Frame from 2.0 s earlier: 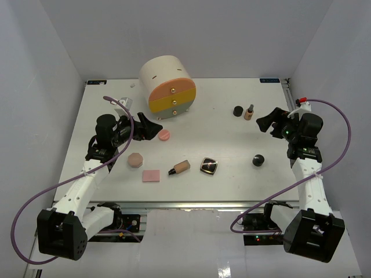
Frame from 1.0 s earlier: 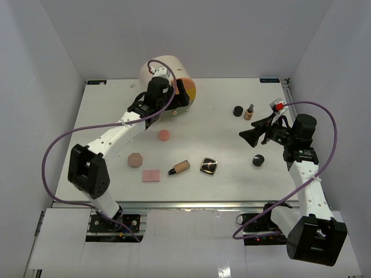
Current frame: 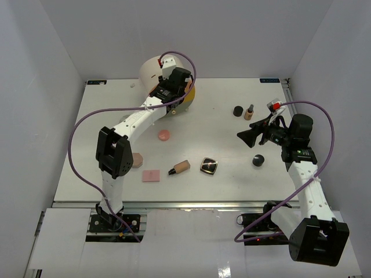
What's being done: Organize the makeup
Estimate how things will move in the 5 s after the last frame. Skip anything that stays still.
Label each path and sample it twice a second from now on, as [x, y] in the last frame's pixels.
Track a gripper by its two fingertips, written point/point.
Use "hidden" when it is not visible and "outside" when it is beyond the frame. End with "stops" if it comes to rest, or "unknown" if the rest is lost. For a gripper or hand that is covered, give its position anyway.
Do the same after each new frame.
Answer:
orange drawer: [172, 89] [172, 89] [177, 95] stops
robot's left gripper: [168, 90]/[175, 88] [171, 92]/[175, 91] [180, 107]/[185, 106] [177, 111]/[194, 107] [182, 113]/[201, 114] [169, 121]/[186, 131] [160, 130]/[178, 140] stops
robot's right gripper: [237, 133]/[249, 125] [237, 133]/[249, 125] [238, 133]/[250, 125] [238, 133]/[250, 125] [234, 140]/[244, 127] [240, 138]/[253, 130] [231, 119]/[243, 110] [229, 108]/[240, 98] [232, 114]/[242, 104] [235, 116]/[241, 109] [232, 118]/[237, 112]

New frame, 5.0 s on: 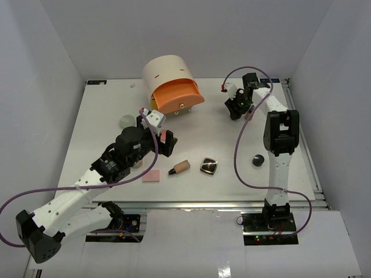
small black round jar: [235, 115] [208, 86] [190, 86] [182, 90] [181, 92] [180, 95] [180, 95] [180, 95] [180, 95] [180, 95] hidden
small black round jar: [258, 160] [258, 160] [258, 160] [258, 160] [258, 160] [258, 160] [258, 160] [258, 160] [253, 157] [216, 92] [176, 88]
robot's left gripper: [158, 128]/[177, 138] [151, 125]/[170, 134] [145, 123]/[165, 131] [145, 123]/[165, 131] [145, 123]/[165, 131] [144, 123]/[164, 131] [145, 123]/[165, 131] [146, 123]/[166, 131] [146, 123]/[166, 131] [145, 123]/[165, 131] [143, 123]/[163, 130]
robot's right gripper: [232, 118]/[237, 112] [207, 86]/[212, 78] [180, 92]/[184, 85] [179, 92]/[185, 84] [179, 91]/[187, 80] [217, 116]/[226, 101] [248, 167]/[256, 153] [256, 166]/[264, 153] [253, 162]/[257, 155] [214, 97]/[219, 88] [170, 93]/[175, 85]

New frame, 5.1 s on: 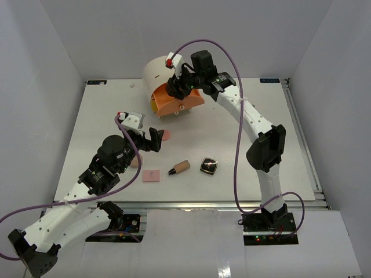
orange drawer: [178, 98] [178, 99] [179, 99] [179, 99] [179, 99] [177, 96] [173, 89] stops
small black round jar: [170, 89] [168, 93] [165, 101] hidden hidden hidden hidden hidden hidden hidden hidden
robot's left gripper: [142, 122]/[163, 130] [142, 122]/[162, 129] [141, 122]/[162, 129] [164, 130]/[172, 134] [195, 121]/[197, 123] [184, 111]/[189, 117] [174, 96]/[186, 107] [174, 99]/[187, 107] [172, 106]/[180, 105] [171, 104]/[179, 103] [173, 100]/[177, 100]
robot's right gripper: [169, 93]/[174, 85] [166, 91]/[172, 82] [162, 94]/[170, 80] [193, 110]/[194, 106] [211, 147]/[211, 147] [211, 145]/[211, 145] [213, 143]/[213, 142] [214, 144]/[214, 143] [215, 142]/[215, 139] stops

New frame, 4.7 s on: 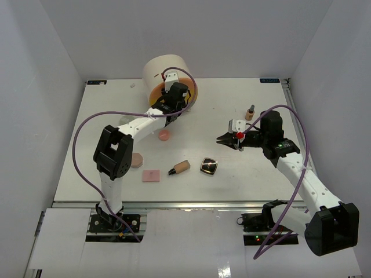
yellow drawer: [174, 100] [175, 102] [177, 106] stops
black square compact with gold trim: [209, 166] [209, 166] [209, 166] [209, 166] [209, 166] [209, 166] [209, 166] [208, 166] [208, 165] [198, 129] [185, 100]
robot's left gripper: [171, 101]/[178, 99] [173, 102]/[177, 101] [178, 114]/[183, 113] [176, 117]/[192, 116] [175, 113]/[193, 119] [154, 128]/[172, 137] [150, 125]/[169, 135] [150, 126]/[169, 135] [149, 126]/[168, 135] [148, 125]/[167, 134] [146, 124]/[165, 133]
robot's right gripper: [216, 141]/[216, 139] [216, 141]/[217, 138] [216, 141]/[217, 138] [216, 147]/[218, 133] [214, 154]/[217, 136] [202, 168]/[207, 152] [200, 169]/[209, 155] [203, 173]/[211, 159] [205, 171]/[210, 158] [197, 137]/[202, 123] [177, 95]/[188, 86]

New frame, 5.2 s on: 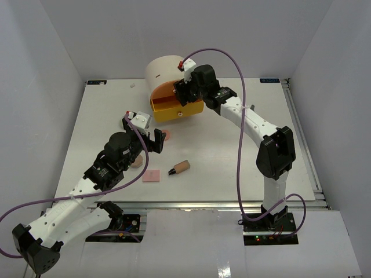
black square compact with gold trim: [181, 94] [183, 96] [184, 100] [184, 101] [184, 101] [184, 101] [184, 101] stops
robot's left gripper: [145, 124]/[165, 132] [145, 124]/[165, 132] [145, 124]/[165, 132] [145, 124]/[165, 132] [146, 124]/[165, 132] [152, 136]/[168, 138] [153, 143]/[169, 142] [155, 137]/[170, 136] [158, 135]/[170, 134] [161, 139]/[172, 138] [164, 135]/[176, 135]
robot's right gripper: [177, 97]/[189, 89] [179, 93]/[192, 87] [181, 96]/[194, 90] [180, 97]/[196, 90] [181, 101]/[194, 90] [207, 135]/[210, 119] [211, 134]/[213, 117] [216, 133]/[219, 116] stops

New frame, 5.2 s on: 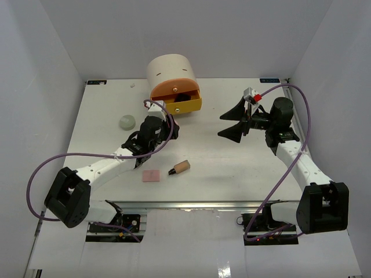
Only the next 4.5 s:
yellow drawer: [176, 104] [176, 104] [176, 104] [176, 104] [176, 103] [176, 103] [177, 104] [179, 108] [180, 110] [180, 111]
black square compact with gold trim: [183, 98] [183, 98] [183, 98] [183, 98] [183, 98] [183, 98] [183, 100] [184, 102] [186, 106] [187, 107]
round pink compact: hidden [166, 107] [156, 110] [144, 115] [143, 116] [142, 116] [144, 116] [152, 114] [163, 109] [170, 106]
robot's left gripper: [166, 126]/[178, 126] [161, 108]/[173, 108] [143, 110]/[156, 111] [136, 117]/[149, 117] [135, 118]/[148, 118] [135, 119]/[148, 118] [135, 119]/[148, 118] [146, 120]/[159, 120] [157, 109]/[169, 110] [163, 106]/[175, 106]
robot's right gripper: [218, 132]/[220, 117] [208, 129]/[213, 117] [179, 116]/[187, 114] [173, 109]/[181, 112] [170, 110]/[178, 113] [174, 106]/[181, 107] [176, 107]/[180, 108] [180, 115]/[184, 116] [182, 119]/[185, 119] [182, 120]/[186, 121]

